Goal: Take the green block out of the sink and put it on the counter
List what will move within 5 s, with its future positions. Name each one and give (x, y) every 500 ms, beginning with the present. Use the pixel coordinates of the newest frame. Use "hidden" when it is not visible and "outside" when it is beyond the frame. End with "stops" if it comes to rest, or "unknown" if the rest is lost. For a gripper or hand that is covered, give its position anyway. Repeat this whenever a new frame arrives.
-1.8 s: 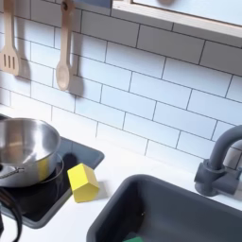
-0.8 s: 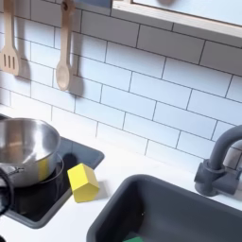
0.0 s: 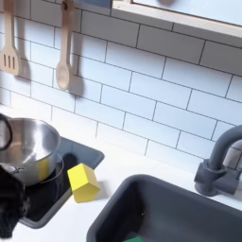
gripper: outside outside outside outside (1, 73) (2, 50) (4, 31) (4, 18) outside outside outside

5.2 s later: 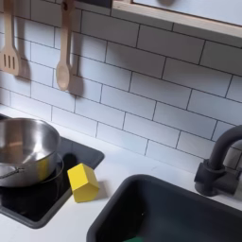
gripper: outside outside outside outside outside (21, 10) (25, 62) (19, 110) (4, 172) outside outside

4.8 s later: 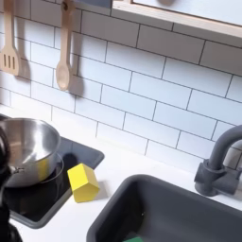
gripper: outside outside outside outside outside outside (0, 206) (38, 156) (67, 122) (88, 81) (101, 54)

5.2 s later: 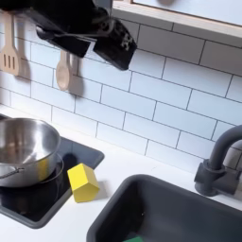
gripper: (103, 44) (113, 23) (121, 11) outside outside outside outside outside outside outside outside

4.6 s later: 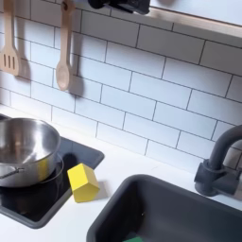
gripper: outside outside outside (138, 23) (117, 51) (91, 78) (78, 97) (84, 117) (79, 125) (59, 111) (40, 103)

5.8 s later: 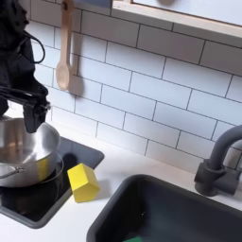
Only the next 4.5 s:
steel pot: (22, 152) (22, 152) (22, 152) (22, 152) (22, 152) (22, 152) (22, 152) (19, 152) (16, 150) (12, 148)
gripper: (20, 108) (16, 113) (18, 119) (19, 129) (18, 142) (17, 148) (9, 141) (6, 139) (3, 134) outside

